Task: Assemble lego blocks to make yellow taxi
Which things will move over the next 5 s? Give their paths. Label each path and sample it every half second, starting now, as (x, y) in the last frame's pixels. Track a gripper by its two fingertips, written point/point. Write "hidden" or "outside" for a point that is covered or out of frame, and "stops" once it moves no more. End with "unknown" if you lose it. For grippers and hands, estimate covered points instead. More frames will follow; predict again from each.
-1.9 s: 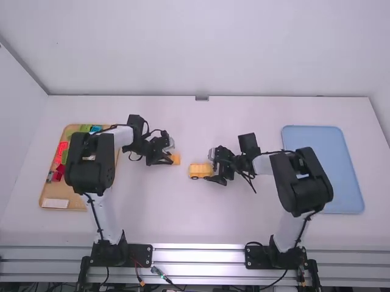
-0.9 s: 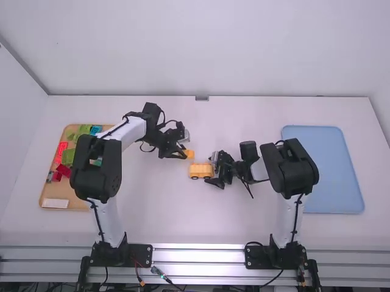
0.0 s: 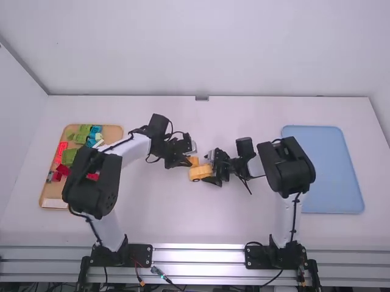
robot's right gripper: (202, 179)/(205, 157) (202, 174)/(204, 163) (201, 171)/(203, 160) (203, 175)/(211, 155) (207, 177)/(210, 156) (202, 176)/(202, 154) (202, 174)/(202, 154) stops

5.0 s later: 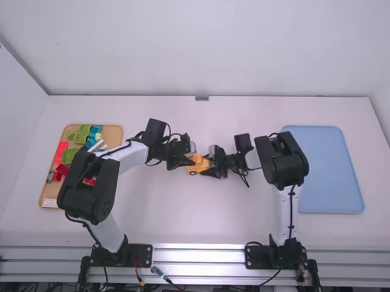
yellow lego roof block: (195, 159) (195, 161) (197, 162) (198, 163) (197, 163) (199, 163) stops
robot's left gripper: (193, 156)/(194, 161) (193, 159)/(194, 164) (197, 159)/(197, 164) (196, 160)/(197, 165) (196, 160)/(196, 165) (198, 161)/(198, 166) (199, 161)/(199, 166) (202, 162)/(202, 167) (202, 162)/(202, 167) (203, 162)/(203, 173) (200, 161)/(202, 173)

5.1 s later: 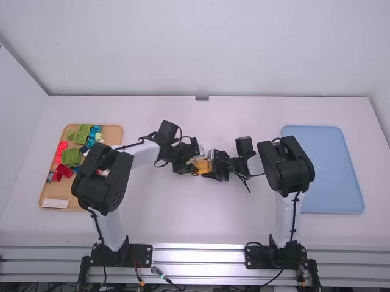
yellow lego car base with wheels: (200, 168) (200, 168) (193, 167) (228, 144) (299, 138) (302, 152) (303, 160) hidden hidden hidden (304, 160)
yellow lego roof block: (202, 164) (202, 164) (193, 162) (229, 141) (300, 136) (305, 151) hidden hidden hidden hidden (308, 158)
robot's left gripper: (195, 157)/(197, 169) (168, 128)/(177, 148) (160, 119)/(170, 138) (155, 115)/(168, 132) (150, 112)/(165, 127) (150, 112)/(166, 127) (146, 111)/(164, 122) (140, 114)/(164, 120) (129, 114)/(152, 117) (119, 124)/(136, 125) (124, 152)/(131, 152)
robot's right gripper: (203, 174)/(204, 162) (203, 173)/(204, 161) (195, 172)/(197, 159) (229, 151)/(237, 141) (293, 145)/(308, 143) (297, 160)/(316, 161) (296, 158)/(321, 162) (282, 139)/(310, 138) (265, 138)/(290, 136) (272, 140)/(290, 140) (275, 162)/(281, 162)

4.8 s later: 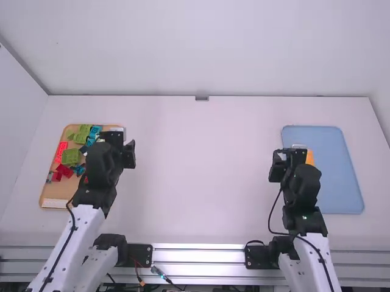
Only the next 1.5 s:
robot's left gripper: (122, 141)/(133, 142) (128, 166)/(129, 166) (130, 175)/(130, 175) (126, 169)/(126, 169)
robot's right gripper: (275, 152)/(286, 152) (274, 172)/(276, 172) (277, 170)/(277, 170) (280, 168)/(280, 168)

